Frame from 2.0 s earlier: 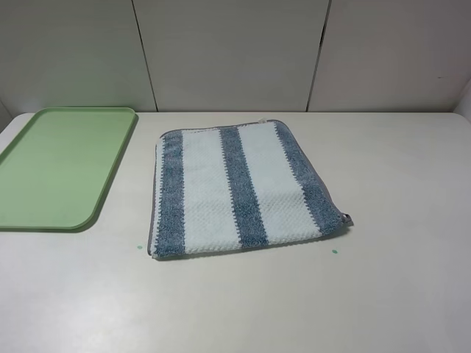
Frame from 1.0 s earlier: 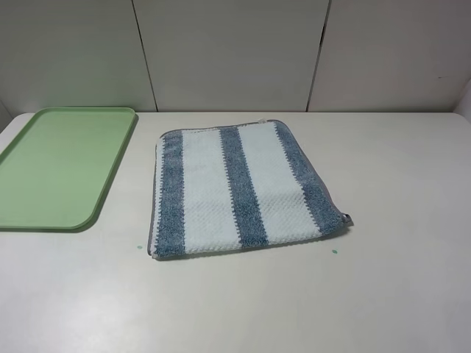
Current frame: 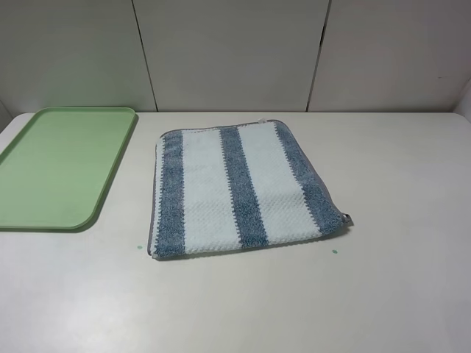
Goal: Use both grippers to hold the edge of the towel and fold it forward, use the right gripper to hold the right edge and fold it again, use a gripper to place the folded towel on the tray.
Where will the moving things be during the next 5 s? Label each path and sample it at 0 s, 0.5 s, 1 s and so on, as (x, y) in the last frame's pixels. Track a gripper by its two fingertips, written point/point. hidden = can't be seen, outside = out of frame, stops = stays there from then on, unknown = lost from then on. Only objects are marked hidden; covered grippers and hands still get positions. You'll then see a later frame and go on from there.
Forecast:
left gripper: outside outside outside (34, 266)/(24, 163) (95, 271)/(102, 175) (107, 270)/(121, 176) (120, 279)/(145, 196) (135, 276)/(163, 205) (148, 273)/(181, 213) (154, 270)/(183, 210) (161, 262)/(182, 211)
right gripper: outside outside (404, 215)/(454, 152) (367, 237)/(381, 173) (349, 224)/(355, 155) (348, 232)/(348, 161) (344, 229)/(339, 162) (340, 228)/(336, 160) (336, 226)/(333, 159) (331, 223)/(330, 157) (331, 223)/(330, 157)

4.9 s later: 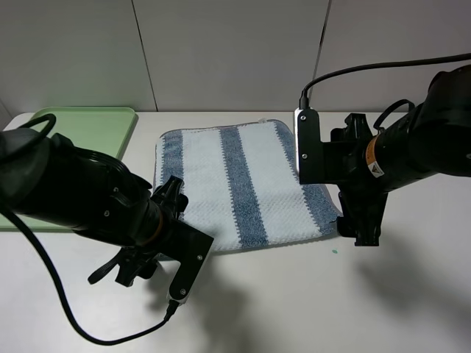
left gripper: (160, 264)/(183, 208) (164, 251)/(175, 226) (164, 241)/(167, 236) (161, 241)/(163, 236) (160, 241)/(162, 237) (160, 241)/(162, 237) (160, 241)/(162, 237) (160, 241)/(162, 237) (160, 241)/(163, 237) (160, 241)/(163, 236) (159, 227)/(161, 223)
right gripper: (331, 223)/(330, 157) (331, 223)/(330, 157) (332, 226)/(327, 161) (334, 235)/(320, 173) (340, 237)/(323, 180) (342, 245)/(324, 190) (339, 247)/(322, 197) (336, 239)/(324, 204) (327, 232)/(317, 202) (324, 226)/(323, 222) (330, 214)/(329, 210)

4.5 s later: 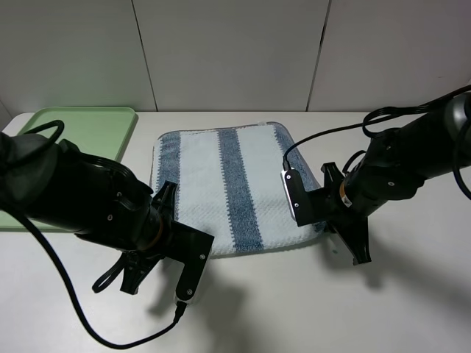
blue and white striped towel: (235, 190) (236, 186) (236, 182) (238, 179) (245, 188) (252, 198) (257, 203) (252, 204) (244, 211) (235, 211) (227, 208)
left gripper: (160, 241)/(163, 237) (159, 228)/(161, 224) (158, 215)/(159, 210) (154, 203)/(154, 198) (154, 201)/(155, 196) (158, 211)/(159, 207) (160, 211)/(161, 206) (158, 191)/(158, 187) (153, 180)/(153, 176) (151, 180)/(151, 176) (147, 179)/(147, 175)
right gripper: (324, 227)/(322, 222) (330, 215)/(329, 210) (336, 203)/(335, 198) (343, 194)/(342, 190) (363, 194)/(363, 189) (381, 199)/(381, 194) (385, 205)/(385, 199) (375, 207)/(375, 201) (353, 214)/(354, 209) (336, 210)/(336, 206) (319, 199)/(319, 195)

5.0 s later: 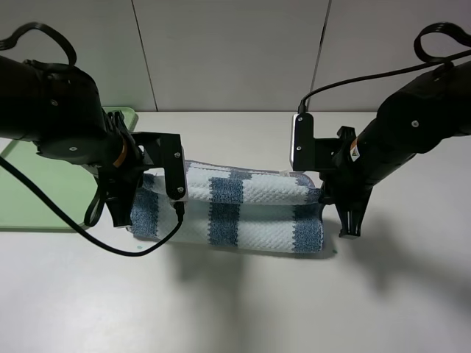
blue and white striped towel: (227, 208) (226, 206) (226, 204) (225, 202) stops
left gripper: (147, 179)/(147, 175) (149, 172)/(149, 167) (151, 164)/(150, 160) (152, 156)/(152, 152) (142, 165)/(138, 146) (137, 168)/(126, 131) (136, 168)/(121, 123) (137, 168)/(121, 123) (137, 168)/(120, 123) (136, 166)/(119, 120) (126, 151)/(105, 103)
right gripper: (318, 199)/(318, 194) (314, 192)/(314, 188) (311, 186)/(311, 182) (307, 180)/(307, 175) (307, 181)/(310, 166) (299, 191)/(307, 156) (293, 197)/(306, 152) (292, 197)/(307, 152) (292, 198)/(308, 153) (294, 201)/(310, 155) (294, 201)/(310, 156)

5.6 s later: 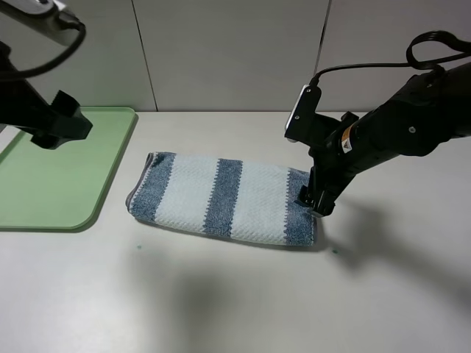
blue and white striped towel: (223, 199) (223, 199) (223, 199) (223, 199) (223, 199) (223, 199) (223, 199) (224, 199) (235, 202) (240, 204) (267, 206)
left gripper: (92, 126)/(59, 74) (60, 142)/(6, 80) (54, 140)/(0, 77) stops
right gripper: (294, 201)/(310, 156) (294, 201)/(310, 156) (293, 200)/(310, 156) (290, 197)/(311, 161) (288, 200)/(312, 175) (286, 202)/(313, 189) (285, 210)/(312, 205) (287, 207)/(309, 206) (301, 212)/(306, 211) (308, 215)/(312, 214) (337, 202)/(340, 200)

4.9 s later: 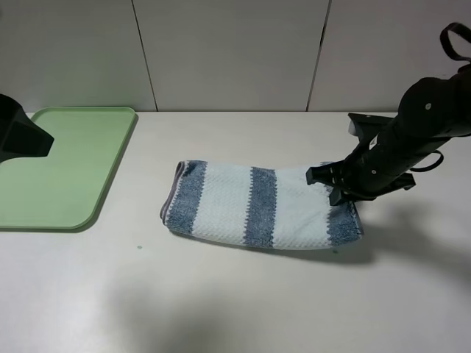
blue and white striped towel: (261, 206) (300, 204) (320, 197) (312, 199) (294, 203) (284, 206) (278, 208) (272, 209) (266, 206) (261, 203) (258, 201)
right gripper: (331, 204)/(335, 203) (366, 187)/(369, 185) (375, 165)/(379, 164) (354, 162)/(358, 160) (323, 167)/(327, 166) (300, 174)/(304, 172) (283, 180)/(286, 178) (265, 185)/(269, 184) (242, 181)/(257, 178) (219, 176)/(246, 172) (205, 174)/(240, 170)

